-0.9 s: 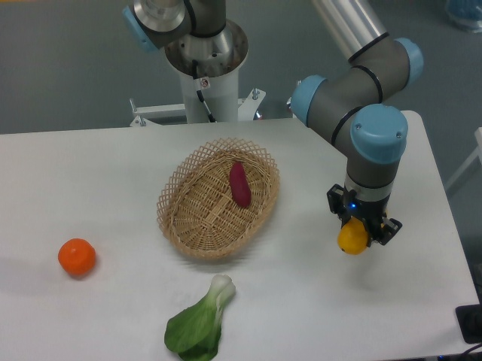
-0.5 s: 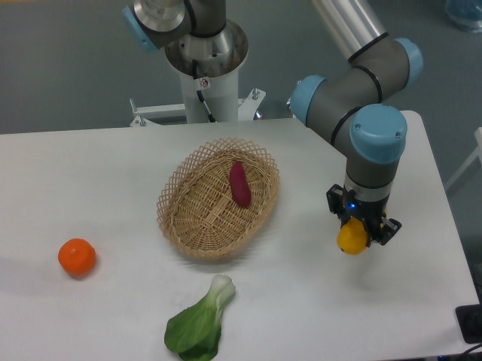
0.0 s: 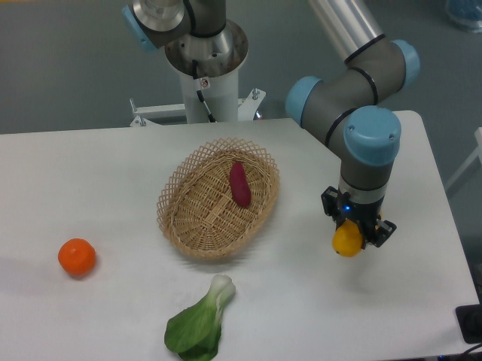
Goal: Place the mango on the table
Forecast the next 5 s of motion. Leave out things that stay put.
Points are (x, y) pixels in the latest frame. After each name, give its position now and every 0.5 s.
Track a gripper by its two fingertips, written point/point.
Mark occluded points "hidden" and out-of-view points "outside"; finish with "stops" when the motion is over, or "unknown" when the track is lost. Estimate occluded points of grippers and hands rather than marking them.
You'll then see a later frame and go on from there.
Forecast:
yellow mango: (358, 230) (322, 242) (261, 269) (185, 280) (137, 281) (126, 275) (124, 279) stops
gripper: (362, 242)/(344, 230) (326, 253)/(308, 242) (269, 283)/(249, 272) (185, 297)/(167, 284) (135, 300)/(120, 285) (125, 286)/(110, 269) (129, 288)/(104, 260) (187, 282)/(154, 258) (287, 262)/(250, 239) (354, 253)/(316, 228) (385, 247)/(348, 219)

